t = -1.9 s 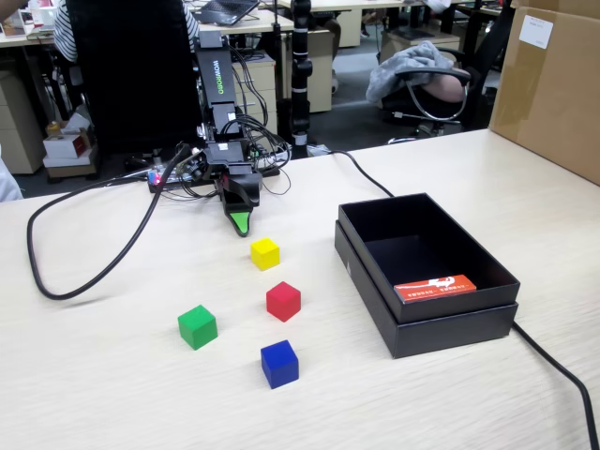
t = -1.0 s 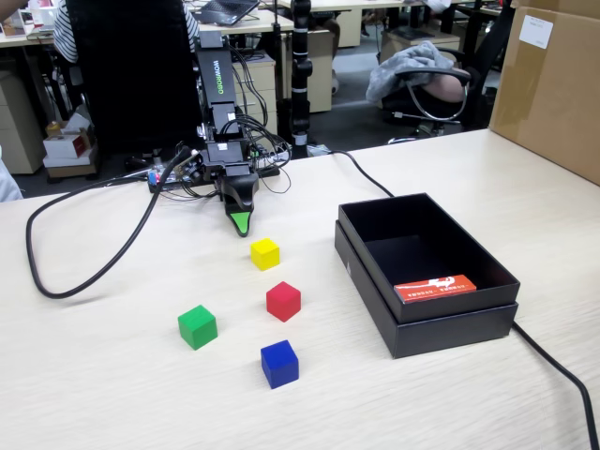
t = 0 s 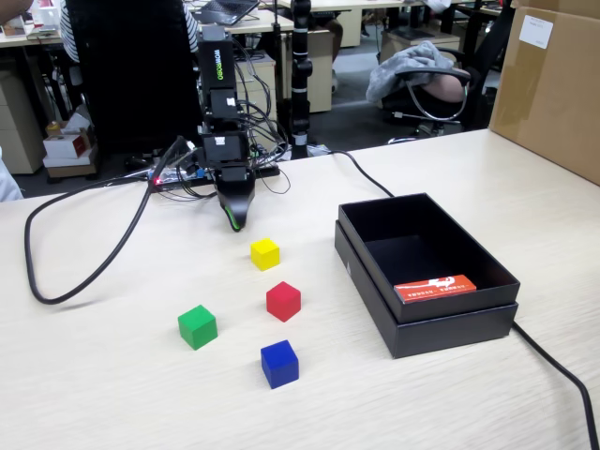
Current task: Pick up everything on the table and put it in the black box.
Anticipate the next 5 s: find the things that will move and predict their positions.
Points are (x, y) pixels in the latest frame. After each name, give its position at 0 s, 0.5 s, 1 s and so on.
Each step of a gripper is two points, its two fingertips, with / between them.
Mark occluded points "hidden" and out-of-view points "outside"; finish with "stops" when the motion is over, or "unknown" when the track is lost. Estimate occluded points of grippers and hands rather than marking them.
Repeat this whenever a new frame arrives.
yellow cube: (265, 254) (265, 254) (265, 255) (268, 248) (323, 200) (395, 210) (395, 241) (398, 249) stops
robot gripper: (237, 231)/(241, 227) (246, 230)/(251, 238) (259, 245)/(263, 262) (267, 246)/(273, 263) (319, 205)/(335, 212) (384, 215)/(413, 212) (386, 238)/(410, 245) (367, 201)/(402, 196) (319, 216)/(344, 220) (271, 231)/(285, 244) (241, 267)/(248, 288)

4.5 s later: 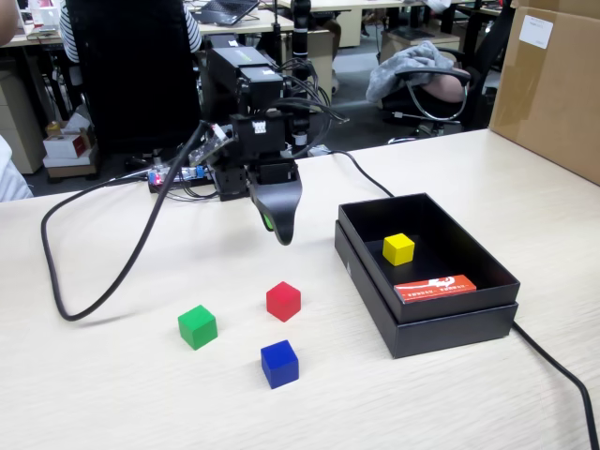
green cube: (198, 327) (198, 327) (198, 327) (198, 323) (234, 268) (319, 211) (382, 214) (386, 251) (386, 254) (386, 257) (386, 259)
robot gripper: (271, 231)/(285, 244) (241, 267)/(248, 288) (212, 303)/(211, 331) (196, 316)/(193, 344) (225, 269)/(230, 288) (307, 221)/(324, 229) (372, 224)/(394, 230) (362, 250)/(381, 264) (323, 241)/(341, 256) (284, 232)/(301, 248) (266, 242)/(284, 260)

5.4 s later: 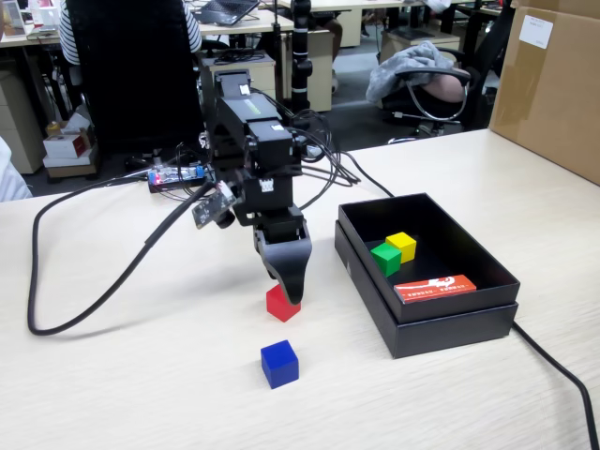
red cube: (283, 301) (283, 303) (289, 272) (343, 241) (374, 229) (373, 238) (367, 242) stops
robot gripper: (274, 278)/(294, 303) (279, 296)/(292, 323) (282, 272)/(296, 290) (336, 241)/(353, 256) (366, 226)/(388, 239) (361, 230)/(393, 243) (337, 217)/(368, 225) (269, 222)/(284, 228) (258, 281)/(269, 287) (262, 309)/(273, 318) (267, 334)/(278, 347)

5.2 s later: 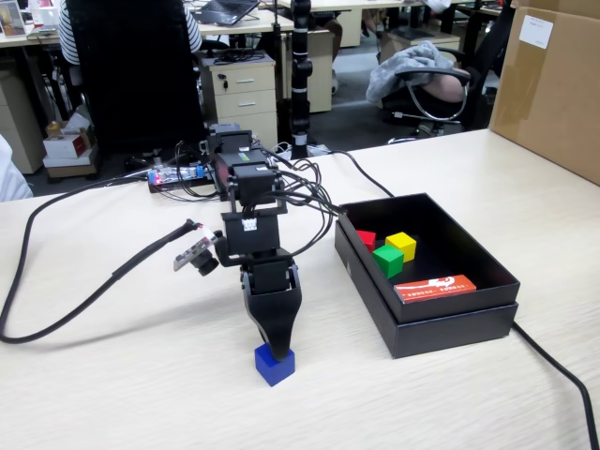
blue cube: (275, 363) (273, 360) (272, 357) (268, 346) (274, 325) (312, 270) (384, 211) (384, 231) stops
robot gripper: (269, 344)/(280, 359) (266, 343)/(276, 358) (263, 342)/(272, 356) (262, 336)/(269, 359) (268, 319)/(277, 341) (304, 271)/(318, 286) (374, 212)/(396, 222) (371, 228)/(407, 244) (321, 182)/(350, 172) (257, 228)/(265, 211) (251, 237)/(258, 209)

